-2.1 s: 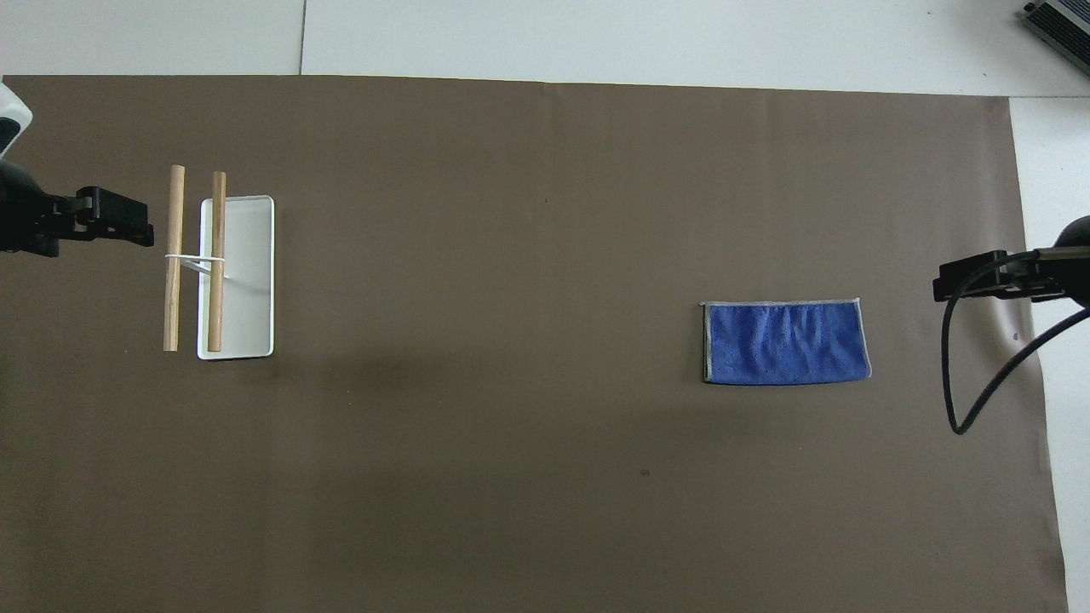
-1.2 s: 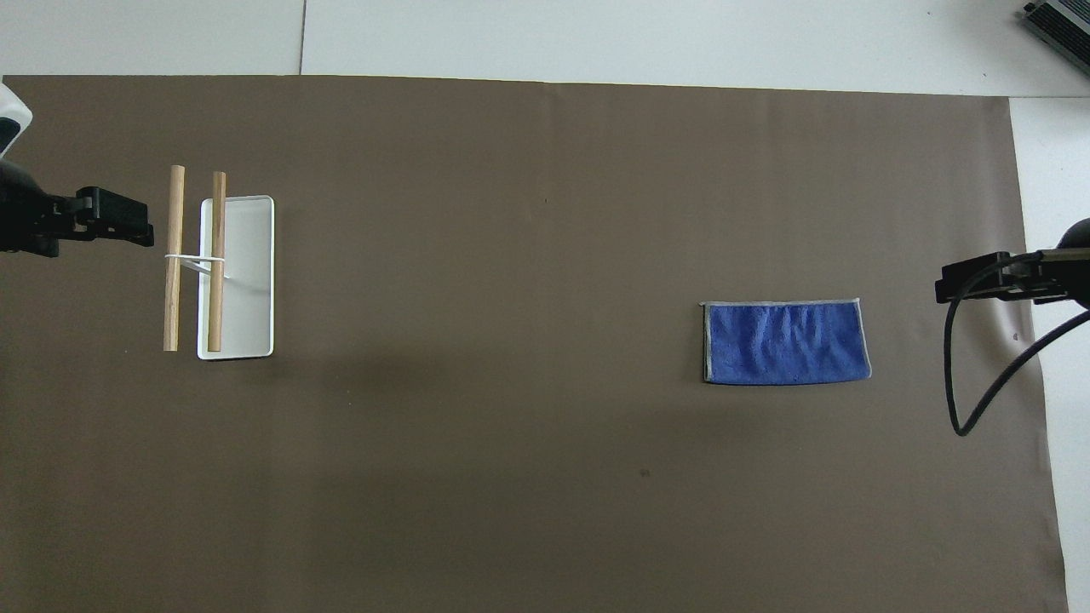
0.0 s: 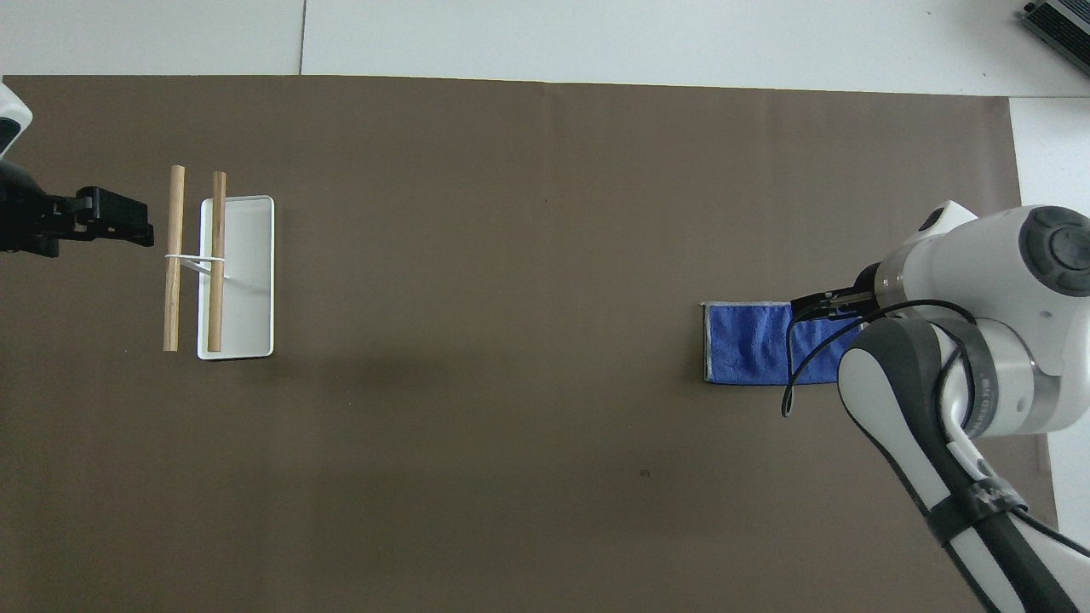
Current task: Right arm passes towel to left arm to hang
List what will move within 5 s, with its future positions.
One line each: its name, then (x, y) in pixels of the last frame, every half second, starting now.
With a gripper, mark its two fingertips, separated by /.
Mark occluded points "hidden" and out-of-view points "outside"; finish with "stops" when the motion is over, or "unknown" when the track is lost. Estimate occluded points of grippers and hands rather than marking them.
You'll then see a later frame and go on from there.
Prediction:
blue towel: (785, 342) (785, 342) (785, 342) (785, 342) (777, 334) (747, 307) (704, 272) (586, 254) (498, 254) (436, 262) (434, 259)
robot's left gripper: (138, 235)/(47, 245) (138, 235)/(47, 245) (138, 235)/(47, 245) (138, 235)/(47, 245) (138, 235)/(47, 245) (138, 235)/(47, 245) (138, 235)/(47, 245) (138, 235)/(47, 245) (138, 235)/(47, 245) (133, 243)/(47, 279) (174, 218)/(121, 282)
robot's right gripper: (867, 303)/(801, 311) (836, 328)/(778, 338) (833, 340)/(777, 350) (828, 341)/(773, 352) (809, 342)/(786, 346) (770, 313)/(768, 314) (723, 267)/(720, 267) (590, 257)/(588, 256) (476, 253)/(475, 251) (434, 259)/(432, 257) (436, 256)/(435, 254)

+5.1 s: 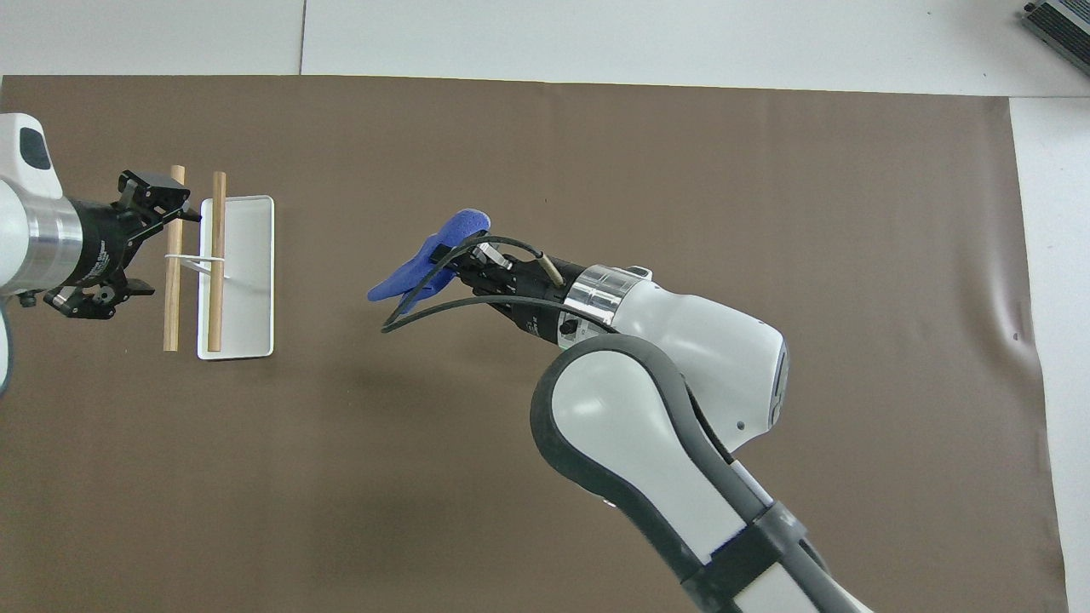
blue towel: (434, 259) (398, 259) (354, 260) (351, 259) (351, 259) (351, 259) (350, 259) (349, 258) stops
robot's left gripper: (182, 215)/(136, 283) (229, 196)/(222, 273) (261, 196)/(268, 272) (275, 198)/(281, 274) (287, 204)/(294, 271) (290, 217)/(289, 282) (297, 244)/(284, 306) (295, 237)/(295, 302) (285, 216)/(291, 260) (289, 228)/(291, 247) (285, 233)/(284, 235)
robot's right gripper: (436, 256)/(434, 254) (400, 255)/(399, 253) (364, 246)/(363, 243) stops

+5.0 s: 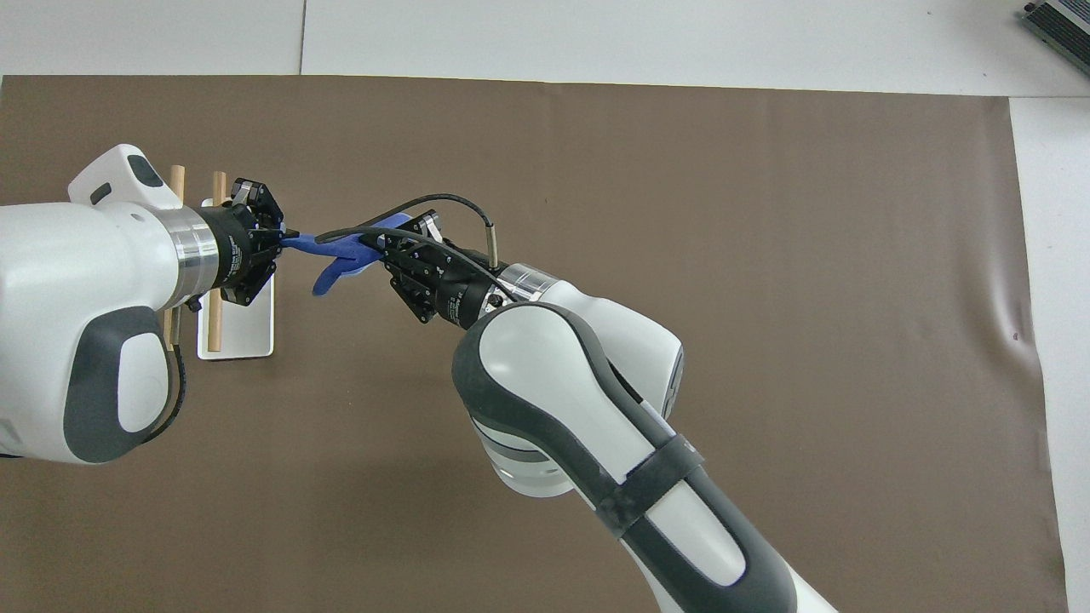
blue towel: (347, 250) (347, 244) (325, 241) (262, 240) (237, 232) (197, 224) (194, 228) (194, 235) (195, 244) (195, 253) (197, 257)
robot's left gripper: (285, 233)/(285, 235) (273, 219)/(273, 221) (249, 203)/(248, 204) (202, 179)/(201, 181) (158, 167)/(157, 168) (77, 173)/(76, 175) (90, 190)/(89, 191) (99, 236)/(98, 237) (104, 264)/(103, 265) (98, 273)/(96, 274) (110, 277)/(109, 278)
robot's right gripper: (363, 241)/(362, 238) (390, 234)/(388, 218) (514, 229)/(485, 183) (615, 180)/(575, 149) (726, 162)/(673, 157) (861, 179)/(796, 189) (936, 214)/(859, 211) (1056, 270)/(969, 257) (1053, 285)/(968, 271) stops

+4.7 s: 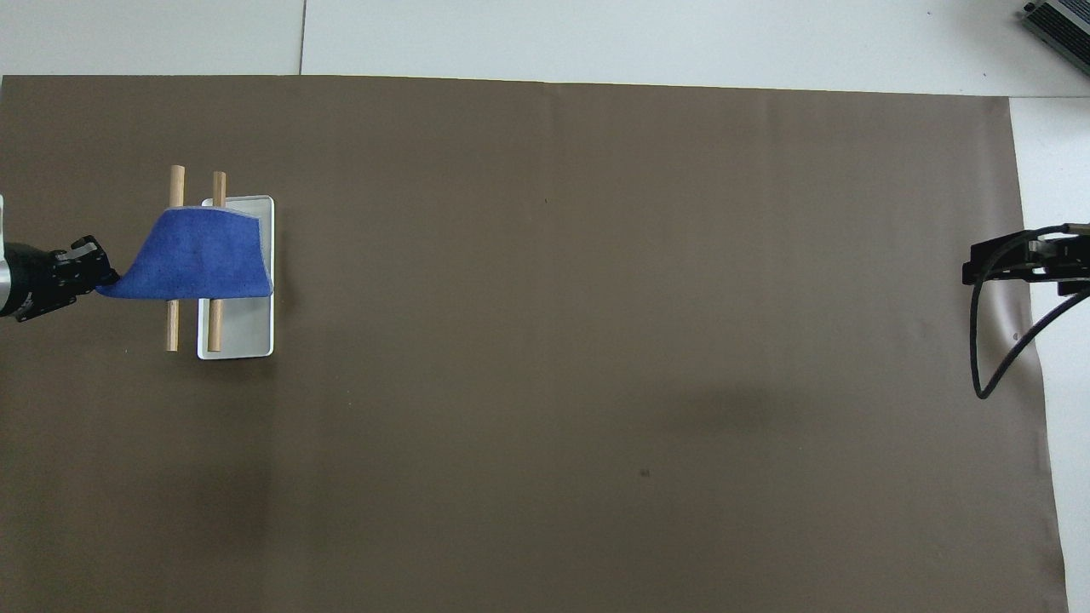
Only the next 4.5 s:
robot's left gripper: (104, 277)/(103, 277) (115, 275)/(113, 276) (128, 275)/(118, 283) (131, 252)/(89, 285) (107, 242)/(58, 270) (128, 258)/(64, 279) (115, 271)/(42, 287) (92, 231)/outside (79, 224)/outside (71, 229)/outside
robot's right gripper: (1059, 285)/(970, 274) (1058, 286)/(969, 274) (1044, 285)/(955, 275) (1017, 287)/(928, 274) (1017, 288)/(928, 275) (1033, 289)/(942, 277) stops

